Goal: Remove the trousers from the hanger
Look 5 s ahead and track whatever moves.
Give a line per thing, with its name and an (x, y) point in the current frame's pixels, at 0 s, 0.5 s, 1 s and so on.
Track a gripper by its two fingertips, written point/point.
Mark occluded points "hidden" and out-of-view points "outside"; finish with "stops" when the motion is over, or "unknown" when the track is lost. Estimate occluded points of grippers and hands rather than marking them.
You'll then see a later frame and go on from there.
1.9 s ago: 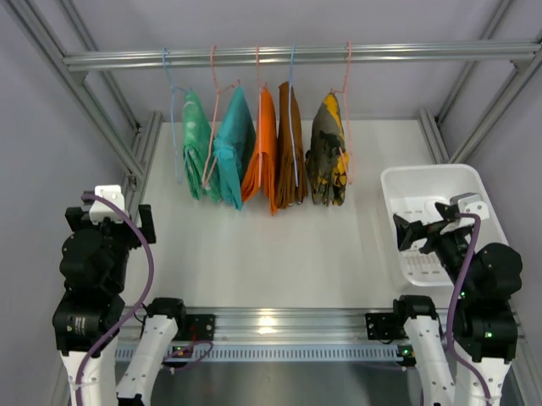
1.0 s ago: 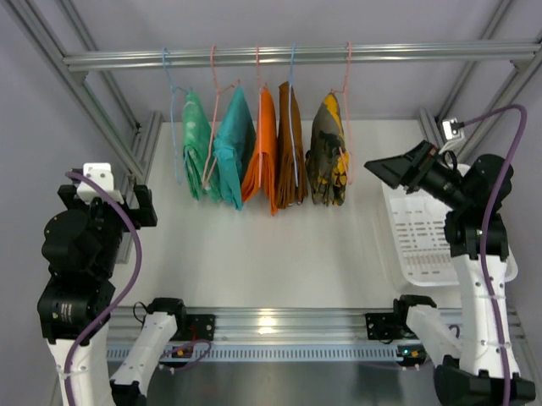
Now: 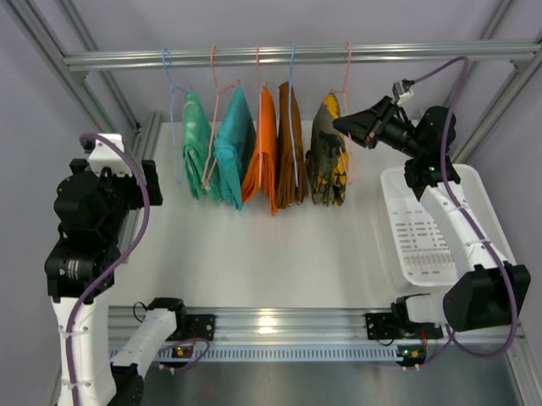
yellow camouflage trousers: (327, 154) (326, 149) (329, 134) (333, 145) (337, 153) (338, 155) (334, 156) (335, 152) (345, 154) (332, 144) (338, 148)
pink wire hanger: (344, 118) (342, 116) (352, 109) (359, 128) (360, 136) (359, 139) (356, 141) (358, 142) (357, 139) (354, 124) (357, 125)
robot's left gripper: (114, 174)/(156, 174) (117, 166)/(159, 167) (125, 144)/(167, 147) (168, 109)/(201, 117) (278, 111)/(299, 120) (334, 121)/(352, 123) (358, 125)/(370, 123) (370, 125)/(370, 124) (367, 127)/(367, 127) (367, 104)/(367, 104) (369, 104)/(369, 104)
robot's right gripper: (333, 121)/(333, 124) (333, 121)/(333, 122) (341, 110)/(341, 111) (350, 138)/(350, 138) (349, 144)/(349, 144) (349, 145)/(348, 145) (344, 149)/(344, 150) (345, 150)/(345, 151) (374, 165)/(395, 155) (360, 203)/(387, 188) (346, 197)/(372, 178)

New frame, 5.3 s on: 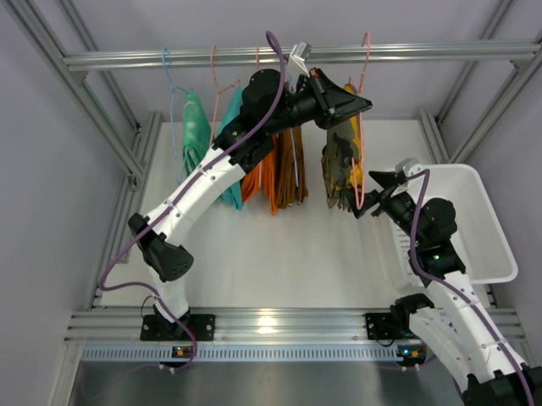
yellow camouflage trousers: (342, 151) (339, 148) (339, 147) (343, 144) (345, 145) (347, 149) (347, 151) (348, 152) (367, 159) (402, 154) (430, 142)
pink wire hanger: (358, 125) (357, 123) (359, 121) (361, 120) (362, 121) (362, 125) (361, 125) (358, 130) (355, 145) (353, 163) (354, 174)
robot's left gripper: (369, 102)/(369, 102) (370, 102)/(370, 102) (372, 99)/(372, 99) (373, 99)/(374, 99) (374, 99)/(374, 99) (374, 101)/(374, 101) (373, 105)/(373, 105) (373, 108)/(373, 108) (364, 124)/(364, 124) (354, 161)/(355, 161) (356, 163)/(356, 163)
robot's right gripper: (344, 188)/(368, 172) (348, 175)/(374, 163) (343, 176)/(370, 161) (345, 174)/(371, 161) (354, 170)/(371, 161) (355, 171)/(372, 162) (357, 170)/(373, 162) (361, 159)/(362, 159) (383, 133)/(384, 133) (441, 101)/(442, 101) (479, 92)/(481, 92)

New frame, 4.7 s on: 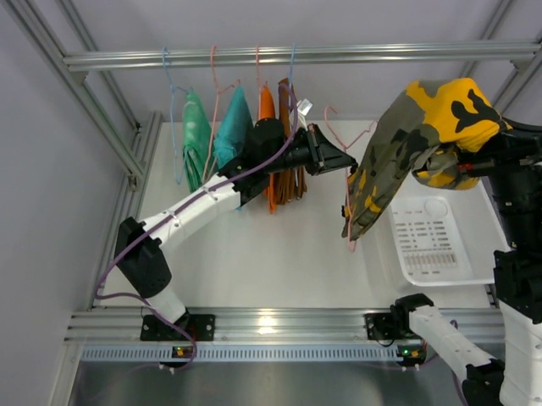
yellow camouflage trousers: (420, 144) (435, 141) (455, 145) (483, 167) (482, 188) (479, 205) (439, 214) (428, 217) stops
pink wire hanger: (352, 169) (357, 181) (364, 193) (368, 184) (372, 169) (373, 163) (371, 158) (371, 154) (370, 155) (366, 153) (358, 147)
robot's left gripper: (354, 162)/(354, 162) (369, 179)/(369, 179) (367, 185)/(367, 185) (365, 186)/(365, 186) (370, 168)/(370, 168) (370, 164)/(371, 164) (368, 159)/(368, 159) (366, 151)/(366, 151) (366, 155)/(366, 155) (362, 153)/(362, 153) (356, 146)/(356, 146)
robot's right gripper: (460, 96)/(462, 96) (490, 90)/(492, 89) (511, 67)/(512, 66) outside outside (536, 149)/(538, 149) (461, 183)/(462, 183) (427, 188)/(461, 185) (438, 179)/(451, 178) (416, 166)/(429, 166) (397, 189)/(414, 189)

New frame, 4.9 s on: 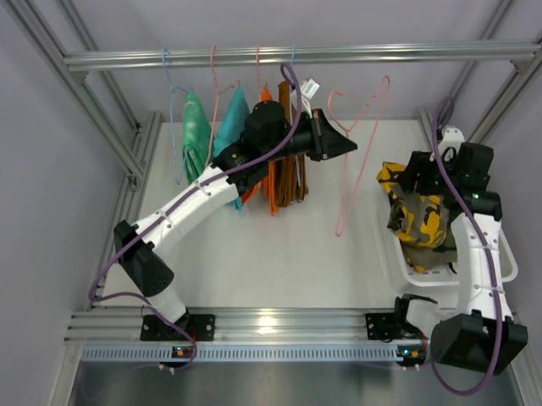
pink wire hanger: (358, 147) (357, 148) (355, 154) (361, 160) (366, 163) (366, 157) (376, 159) (419, 152) (458, 126) (491, 103) (500, 100)
robot's left gripper: (356, 146)/(356, 146) (355, 146)/(355, 146) (352, 148)/(352, 148) (368, 161)/(368, 161) (370, 158)/(370, 158) (372, 157)/(372, 157) (366, 159)/(389, 160) (343, 137)/(373, 155) (300, 118)/(324, 140) (289, 113)/(312, 135) (287, 112)/(310, 132)
robot's right gripper: (399, 178)/(417, 178) (396, 215)/(421, 214) (401, 198)/(432, 192) (384, 182)/(407, 171) (363, 184)/(379, 177) (365, 177)/(372, 174) (374, 172)/(375, 172) (411, 173)/(411, 173) (438, 139)/(439, 139) (491, 107)/(492, 107) (494, 108)/(495, 108)

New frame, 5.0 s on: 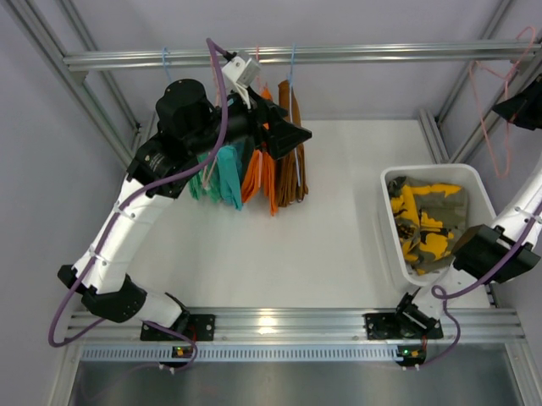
pink wire hanger: (500, 101) (490, 101) (499, 103) (488, 102) (496, 103) (498, 103) (491, 103) (493, 103) (487, 103) stops
brown trousers: (290, 151) (290, 151) (290, 151) (290, 151) (290, 151) (290, 156) (291, 155) (296, 150) (306, 171) (322, 184) (329, 192)
blue wire hanger: (292, 117) (292, 117) (292, 117) (292, 117) (292, 117) (291, 118) (294, 114) (308, 108) (323, 129) (342, 139) (349, 146)
robot's left gripper: (287, 112)/(310, 132) (286, 113)/(309, 132) (263, 109)/(287, 124) (229, 90)/(254, 95) (210, 83)/(233, 82) (210, 84)/(233, 83) (213, 87)/(235, 86) (218, 90)/(238, 87) (240, 98)/(256, 96) (309, 133)/(322, 128) (352, 135)/(363, 128)
robot's right gripper: (494, 108)/(495, 108) (487, 108)/(507, 113) (490, 94)/(538, 95) (344, 134)/(360, 135) (286, 129)/(296, 131) (272, 132)/(276, 133) (279, 131)/(279, 131) (296, 112)/(296, 112) (318, 141)/(318, 141) (333, 152)/(334, 152) (337, 155)/(338, 155)

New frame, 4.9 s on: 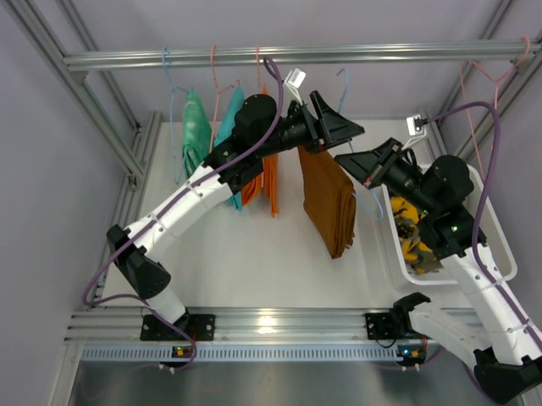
brown trousers: (328, 193) (335, 186) (333, 165) (331, 159) (331, 149) (330, 144) stops
blue wire hanger: (348, 146) (355, 143) (350, 140) (348, 138) (349, 120) (349, 111) stops
robot's left gripper: (350, 137)/(362, 129) (361, 131)/(367, 125) (363, 131)/(364, 131) (356, 135)/(357, 135) (359, 98)/(359, 98) (357, 93)/(357, 93) (357, 93)/(357, 93) (357, 94)/(357, 93) (358, 92)/(358, 91) (358, 92)/(358, 92) (359, 98)/(360, 98)
robot's right gripper: (337, 155)/(337, 155) (342, 154)/(343, 154) (332, 162)/(348, 156) (380, 177)/(414, 161) (354, 218)/(384, 199) (335, 216)/(361, 194) (326, 208)/(352, 186) (329, 213)/(354, 187) (328, 214)/(354, 191) (324, 201)/(351, 182) (325, 174)/(355, 155)

